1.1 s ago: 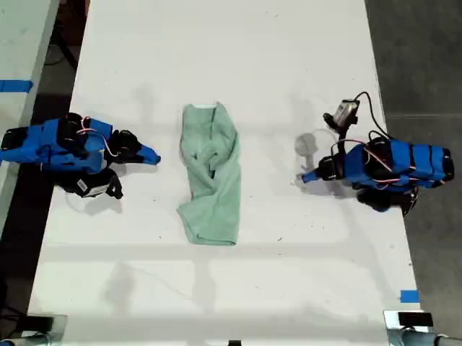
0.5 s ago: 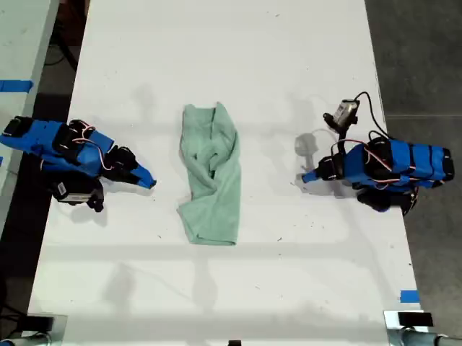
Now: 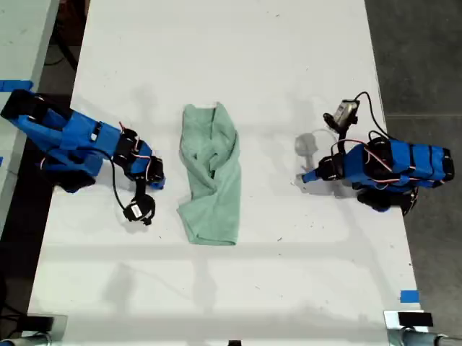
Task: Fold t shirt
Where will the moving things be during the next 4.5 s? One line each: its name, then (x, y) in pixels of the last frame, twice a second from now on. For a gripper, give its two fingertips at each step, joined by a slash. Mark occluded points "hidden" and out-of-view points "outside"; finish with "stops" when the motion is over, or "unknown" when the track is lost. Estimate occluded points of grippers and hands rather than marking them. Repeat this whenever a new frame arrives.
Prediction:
green cloth: (212, 174) (212, 174) (212, 174) (212, 174) (212, 174) (212, 174) (212, 174) (212, 187) (212, 208) (214, 193)
robot's left gripper: (169, 188)/(169, 188) (199, 213)/(199, 213) (221, 213)/(221, 213) (180, 194)/(180, 194) (206, 222)/(206, 222) (203, 235)/(209, 237) (195, 239)/(212, 242) (202, 238)/(206, 239) (205, 266)/(206, 266) (186, 165)/(192, 165)
robot's right gripper: (308, 180)/(307, 180) (308, 180)/(307, 180) (308, 180)/(307, 180) (308, 180)/(307, 180) (307, 181)/(306, 181) (312, 206)/(299, 212) (242, 235)/(223, 248) (236, 223)/(221, 230) (231, 259)/(229, 260) (228, 173)/(225, 175)

